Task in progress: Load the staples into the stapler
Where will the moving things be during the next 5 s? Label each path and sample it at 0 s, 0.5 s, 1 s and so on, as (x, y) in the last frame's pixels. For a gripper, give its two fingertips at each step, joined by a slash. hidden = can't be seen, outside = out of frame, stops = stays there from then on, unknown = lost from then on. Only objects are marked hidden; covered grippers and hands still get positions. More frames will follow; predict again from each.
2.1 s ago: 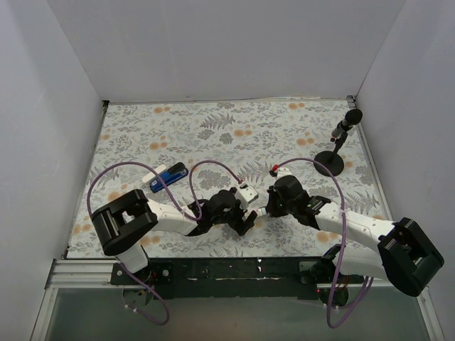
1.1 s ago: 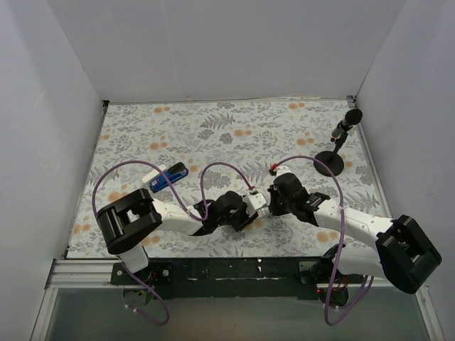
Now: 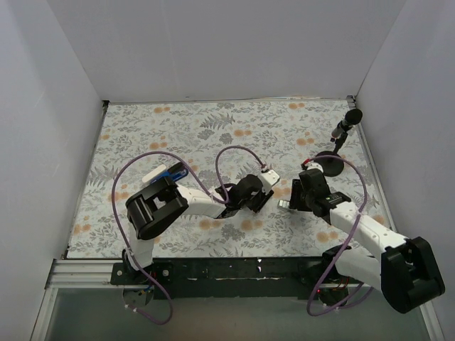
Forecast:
blue stapler: (169, 178) (169, 178) hidden (169, 178) (169, 178) (176, 186) (208, 207) (232, 225) stops
robot's left gripper: (259, 195)/(265, 201) (263, 172)/(279, 184) (212, 139)/(235, 151) (175, 153)/(194, 164) (173, 164)/(188, 173) (183, 170)/(189, 174) (230, 198)/(234, 204) (246, 211)/(253, 223) (247, 206)/(253, 217) (246, 212)/(250, 219) (246, 215)/(249, 222)
robot's right gripper: (290, 202)/(301, 203) (296, 191)/(312, 193) (296, 186)/(314, 186) (290, 189)/(308, 186) (290, 189)/(307, 187) (289, 190)/(305, 187) (280, 196)/(294, 193) (277, 202)/(290, 200) (271, 208)/(278, 208) (265, 211)/(268, 211) (258, 214)/(260, 215)

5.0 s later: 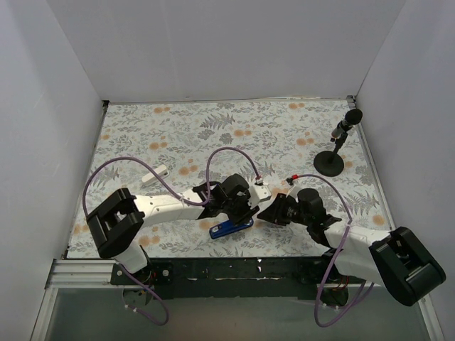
blue stapler: (231, 227) (231, 228) (230, 228) (233, 226) (239, 219) (245, 212) (249, 208) (249, 207) hidden hidden hidden
robot's left gripper: (246, 215)/(249, 222) (245, 216)/(248, 223) (244, 214)/(247, 221) (246, 212)/(249, 218) (237, 204)/(241, 211) (209, 203)/(214, 205) (186, 211)/(198, 204) (240, 181)/(265, 179) (235, 201)/(256, 200) (241, 193)/(257, 192) (242, 192)/(253, 191)
robot's right gripper: (258, 215)/(260, 215) (253, 217)/(253, 217) (250, 216)/(255, 217) (249, 215)/(253, 215) (254, 205)/(254, 205) (262, 201)/(262, 201) (266, 202)/(266, 202) (263, 198)/(263, 198) stops

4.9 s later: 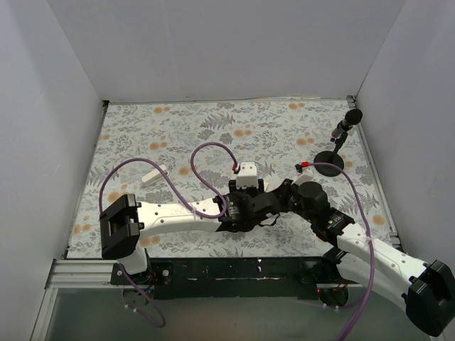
blue stapler: hidden hidden (250, 202) hidden hidden hidden hidden (251, 200) (251, 200) (246, 201) (232, 202)
robot's left gripper: (242, 193)/(256, 193) (208, 184)/(217, 181) (209, 189)/(233, 184) (241, 191)/(261, 191) (240, 190)/(260, 192) (244, 191)/(256, 192) (227, 191)/(238, 190) (216, 189)/(227, 187) (187, 209)/(197, 207) (187, 211)/(197, 209) (189, 195)/(199, 190)

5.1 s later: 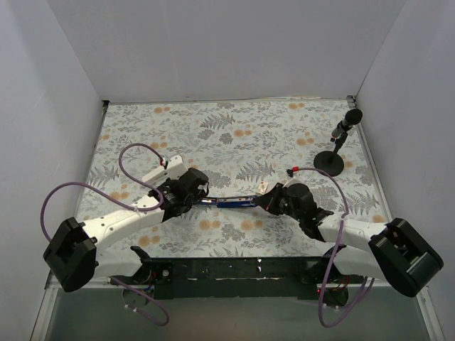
blue stapler: (227, 202) (218, 205) (213, 205) (209, 204) (208, 204) (208, 204) (208, 203) (222, 184) (227, 179) stops
robot's left gripper: (189, 191)/(199, 187) (192, 193)/(202, 190) (194, 196)/(204, 192) (182, 181)/(198, 174) (135, 167)/(161, 155) (125, 170)/(150, 158) (126, 170)/(152, 158) (128, 169)/(154, 157) (143, 170)/(170, 163) (139, 163)/(165, 161) (151, 170)/(172, 175)
robot's right gripper: (257, 202)/(257, 202) (250, 209)/(251, 209) (248, 207)/(253, 207) (255, 213)/(266, 208) (230, 209)/(238, 194) (218, 211)/(221, 198) (219, 205)/(220, 203) (231, 188)/(232, 186) (231, 187)/(237, 177) (243, 196)/(252, 183) (247, 201)/(256, 189)

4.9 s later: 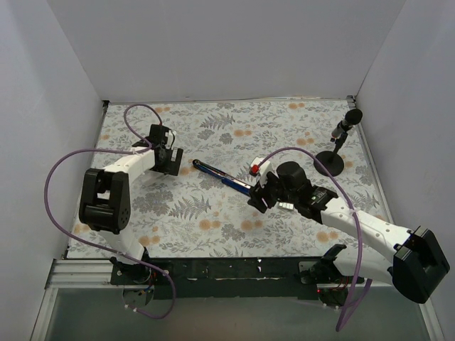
small white stapler: (155, 175) (164, 183) (180, 193) (199, 206) (218, 218) (220, 219) (220, 218) (230, 217) (237, 218) (239, 217) (240, 208)
robot's left gripper: (150, 169)/(172, 173) (165, 174)/(172, 176) (206, 190)/(212, 193) (231, 210)/(239, 219) (233, 200)/(243, 211) (230, 207)/(237, 216) (228, 209)/(233, 216) (238, 207)/(242, 214) (246, 206)/(249, 214) (250, 205)/(252, 214) (236, 192)/(238, 201)
robot's right gripper: (247, 201)/(256, 189) (248, 202)/(256, 190) (251, 203)/(260, 193) (264, 202)/(277, 194) (270, 198)/(283, 192) (270, 200)/(284, 194) (270, 201)/(284, 194) (263, 209)/(275, 200) (250, 222)/(256, 204) (245, 219)/(247, 207) (246, 212)/(247, 203)

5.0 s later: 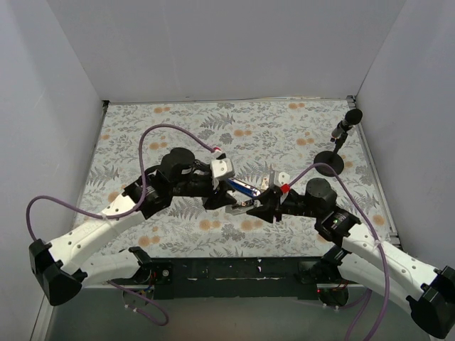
small white stapler: (240, 207) (238, 205) (235, 207) (232, 210) (232, 210) (232, 209) (229, 210) (223, 214) (218, 218) (215, 218) (213, 216)
robot's left gripper: (234, 191)/(236, 200) (221, 190)/(226, 194) (218, 200)/(223, 200) (214, 207)/(217, 205) (216, 208)/(217, 205) (217, 207)/(218, 204) (211, 195)/(215, 193) (202, 191)/(207, 190) (194, 203)/(199, 202) (190, 205)/(193, 202) (189, 203)/(193, 200)
robot's right gripper: (246, 211)/(248, 202) (249, 205)/(251, 197) (247, 205)/(250, 197) (247, 209)/(249, 201) (248, 209)/(251, 201) (246, 207)/(248, 198) (245, 207)/(247, 198) (239, 221)/(242, 213) (233, 229)/(236, 222) (229, 228)/(231, 222) (227, 228)/(229, 221)

